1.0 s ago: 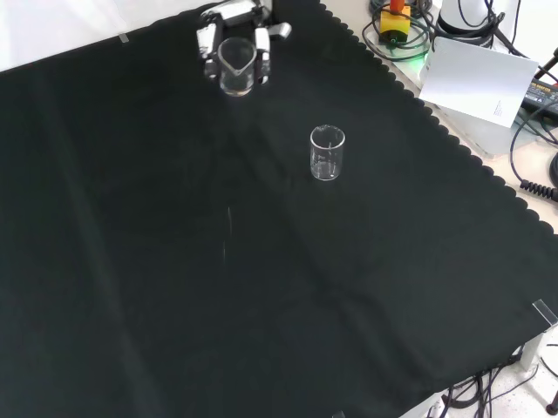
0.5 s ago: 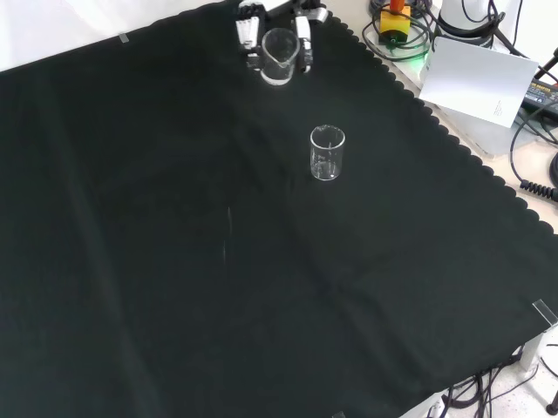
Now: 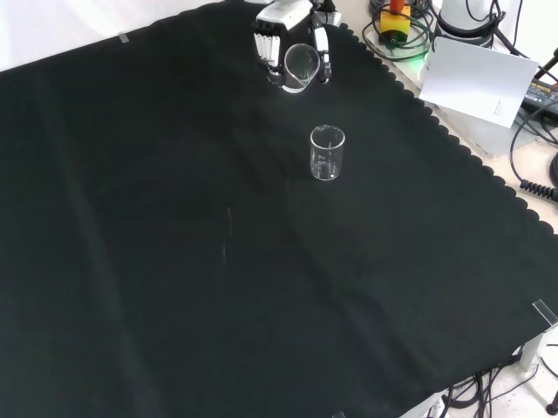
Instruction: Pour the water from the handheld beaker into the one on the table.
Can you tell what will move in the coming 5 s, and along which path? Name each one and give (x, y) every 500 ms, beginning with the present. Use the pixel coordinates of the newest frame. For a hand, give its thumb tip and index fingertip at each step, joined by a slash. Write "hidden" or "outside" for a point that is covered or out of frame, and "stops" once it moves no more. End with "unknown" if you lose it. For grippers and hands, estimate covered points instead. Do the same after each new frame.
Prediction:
clear glass beaker: (298, 68) (302, 83) (305, 94) (310, 97) (316, 98) (318, 99) (320, 101) (323, 103) (328, 101) (324, 98) (323, 100)
white five-fingered robot hand: (323, 79)/(279, 83) (328, 93)/(283, 98) (332, 104)/(289, 110) (337, 102)/(293, 116) (341, 102)/(296, 119) (342, 102)/(298, 120) (343, 102)/(299, 121) (346, 104)/(301, 123) (350, 103)/(306, 122) (346, 99)/(302, 119) (345, 101)/(301, 121)

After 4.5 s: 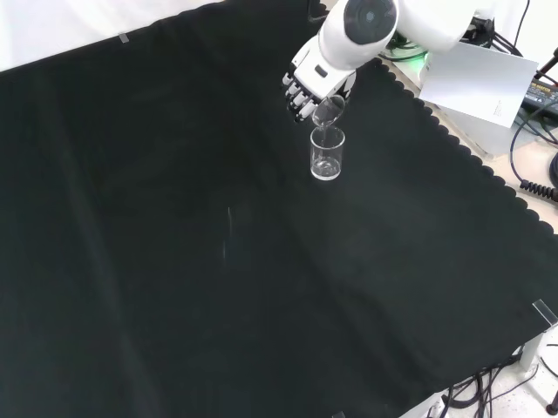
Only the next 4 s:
clear glass beaker: (324, 98) (323, 100) (323, 101) (323, 101) (321, 100) (313, 97) (302, 90) (299, 99) (326, 127)
white five-fingered robot hand: (346, 99)/(302, 119) (345, 101)/(301, 121) (344, 102)/(300, 122) (345, 102)/(300, 122) (343, 101)/(299, 121) (339, 100)/(294, 116) (329, 98)/(283, 103) (327, 109)/(280, 114) (352, 136)/(310, 149)

